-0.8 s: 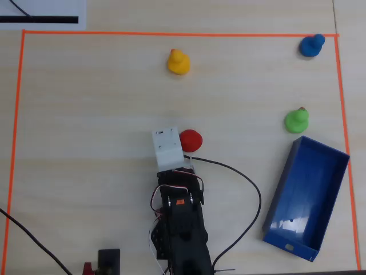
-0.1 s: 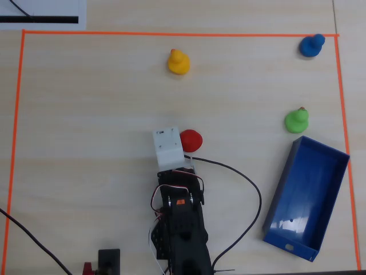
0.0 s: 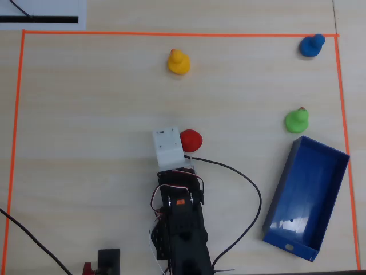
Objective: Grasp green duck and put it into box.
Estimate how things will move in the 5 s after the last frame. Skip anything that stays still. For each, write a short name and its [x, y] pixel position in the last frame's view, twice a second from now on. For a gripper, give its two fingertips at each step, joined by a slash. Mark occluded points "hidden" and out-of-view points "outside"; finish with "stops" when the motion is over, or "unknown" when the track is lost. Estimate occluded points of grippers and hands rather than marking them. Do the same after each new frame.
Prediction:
gripper: [176, 170]/[175, 170] [176, 170]/[175, 170] [176, 170]/[175, 170] [176, 170]/[174, 171] [181, 144]/[177, 144] [240, 50]/[228, 46] [339, 66]/[320, 56] [317, 112]/[300, 101] [312, 115]/[294, 105] [304, 122]/[287, 113] [309, 118]/[293, 109]

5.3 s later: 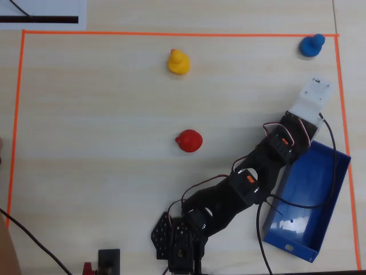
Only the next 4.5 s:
green rubber duck: hidden hidden hidden hidden [322, 174] [319, 173] [316, 173] stops
gripper: [312, 116]/[309, 115] [314, 109]/[312, 107] [351, 138]/[349, 136] [332, 177]/[330, 174] [333, 170]/[331, 167] [333, 170]/[327, 163] [315, 119]/[312, 116] [178, 130]/[178, 130] [179, 167]/[179, 167] [177, 170]/[177, 170]

